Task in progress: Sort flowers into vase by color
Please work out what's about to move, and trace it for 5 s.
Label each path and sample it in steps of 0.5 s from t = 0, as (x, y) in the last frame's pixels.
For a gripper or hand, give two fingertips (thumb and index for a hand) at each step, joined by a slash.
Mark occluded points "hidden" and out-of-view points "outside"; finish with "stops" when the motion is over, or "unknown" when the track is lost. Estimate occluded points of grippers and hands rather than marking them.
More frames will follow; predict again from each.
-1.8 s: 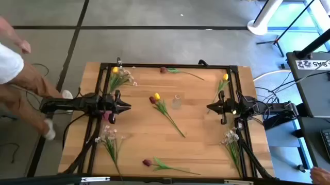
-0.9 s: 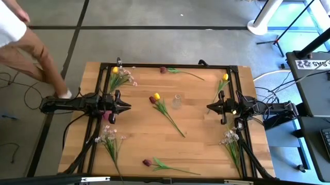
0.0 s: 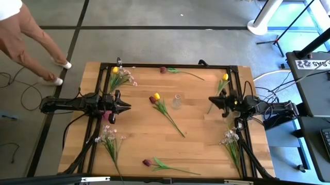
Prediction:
yellow tulip: (220, 88) (220, 88) (220, 88) (220, 88) (218, 88) (210, 82) (202, 78) (215, 92) (239, 103) (247, 100) (247, 98)
robot's right gripper: (209, 98)/(209, 97) (210, 91)/(210, 91) (209, 81)/(217, 85) (219, 81)/(225, 86) (220, 84)/(223, 87) (211, 78)/(211, 78) (195, 80)/(196, 80) (213, 96)/(213, 96) (243, 106)/(243, 106) (244, 101)/(244, 100) (243, 100)/(243, 100)

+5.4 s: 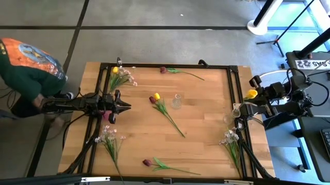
yellow tulip: (247, 98) (247, 98) (237, 104) (235, 106) stops
human hand on the left: (63, 122)/(59, 127) (70, 96)/(69, 100) (60, 97)/(58, 101) outside outside outside outside outside outside outside outside
robot's right gripper: (244, 101)/(244, 100) (245, 100)/(245, 100) (234, 107)/(233, 107) (234, 108)/(234, 108) (233, 109)/(233, 108) (232, 109)/(232, 109) (231, 108)/(231, 108) (237, 107)/(237, 107) (240, 108)/(238, 102) (250, 107)/(248, 97) (255, 96)/(251, 85)

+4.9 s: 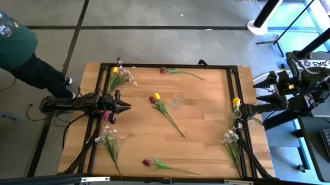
human hand on the left: outside (12, 84)/(11, 91) outside outside outside outside outside outside (10, 145)/(15, 141) outside outside
robot's left gripper: (131, 106)/(131, 108) (131, 106)/(131, 108) (131, 106)/(131, 108) (131, 106)/(131, 108) (131, 106)/(131, 108) (131, 106)/(131, 108) (131, 106)/(131, 108) (131, 106)/(131, 108) (131, 101)/(131, 103) (129, 92)/(129, 94) (126, 92)/(125, 93)
robot's right gripper: (255, 98)/(252, 87) (248, 88)/(244, 75) (220, 87)/(223, 76) (213, 82)/(219, 77) (210, 83)/(215, 75) (209, 89)/(212, 77) (199, 98)/(200, 88) (194, 97)/(198, 89) (205, 88)/(209, 79) (222, 73)/(225, 67) (219, 69)/(223, 63)

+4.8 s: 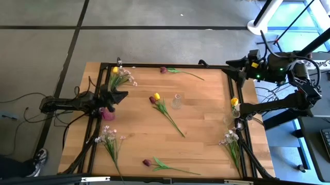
yellow tulip: (165, 110) (165, 110) (165, 110) (165, 110) (165, 110) (165, 110) (163, 111) (160, 112) (158, 114) (157, 110) (161, 91)
dark red tulip: (162, 112) (162, 112) (162, 112) (162, 112) (162, 112) (162, 112) (160, 113) (157, 114) (154, 115) (148, 115) (141, 115)
robot's left gripper: (128, 93)/(127, 94) (129, 94)/(129, 95) (152, 101)/(152, 102) (168, 115)/(168, 117) (170, 112)/(171, 113) (170, 109)/(173, 110) (169, 108)/(173, 109) (154, 113)/(158, 113) (155, 107)/(159, 107) (156, 107)/(157, 106) (160, 86)/(160, 86)
robot's right gripper: (221, 70)/(225, 63) (214, 72)/(218, 64) (213, 76)/(217, 66) (205, 89)/(207, 79) (204, 90)/(207, 81) (204, 88)/(208, 80) (204, 89)/(209, 82) (205, 90)/(208, 82) (207, 96)/(209, 86) (208, 96)/(209, 86) (210, 90)/(211, 79)

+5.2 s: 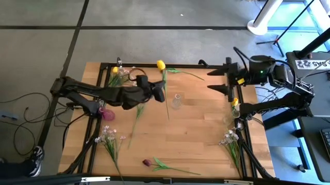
yellow tulip: (164, 80) (172, 84) (177, 90) (188, 90) (212, 90) (241, 93) (258, 100) (257, 101) (247, 102) (241, 101) (235, 100)
robot's left gripper: (165, 81)/(165, 81) (172, 90)/(172, 90) (178, 93)/(178, 93) (174, 91)/(175, 95) (151, 102)/(150, 109) (156, 105)/(156, 111) (169, 109)/(169, 116) (170, 107)/(171, 113) (173, 104)/(174, 109) (169, 109)/(171, 114) (146, 105)/(151, 107)
robot's right gripper: (207, 87)/(207, 75) (188, 87)/(185, 77) (175, 91)/(173, 83) (178, 89)/(178, 88) (210, 87)/(210, 87) (241, 91)/(241, 91) (260, 106)/(260, 106) (255, 96)/(255, 96) (244, 101)/(244, 100) (250, 104)/(247, 94) (246, 104)/(245, 92)

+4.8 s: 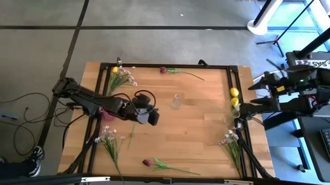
dark red tulip: (138, 115) (138, 115) (138, 114) (146, 109) (158, 90) (170, 67) (173, 71) (176, 73) (175, 78) (173, 85) (173, 89)
robot's left gripper: (154, 107)/(158, 109) (142, 104)/(147, 105) (138, 103)/(143, 104) (148, 100)/(148, 100) (171, 75)/(171, 75) (171, 57)/(171, 58) (177, 65)/(177, 65) (178, 63)/(178, 63) (178, 70)/(179, 73) (173, 82)/(176, 87) (168, 94)/(170, 98)
robot's right gripper: (249, 102)/(247, 91) (248, 101)/(247, 90) (254, 94)/(252, 84) (249, 90)/(248, 80) (248, 83)/(248, 72) (246, 80)/(246, 70) (241, 80)/(242, 70) (240, 81)/(241, 70) (240, 81)/(241, 70) (240, 83)/(241, 71) (241, 86)/(242, 74)

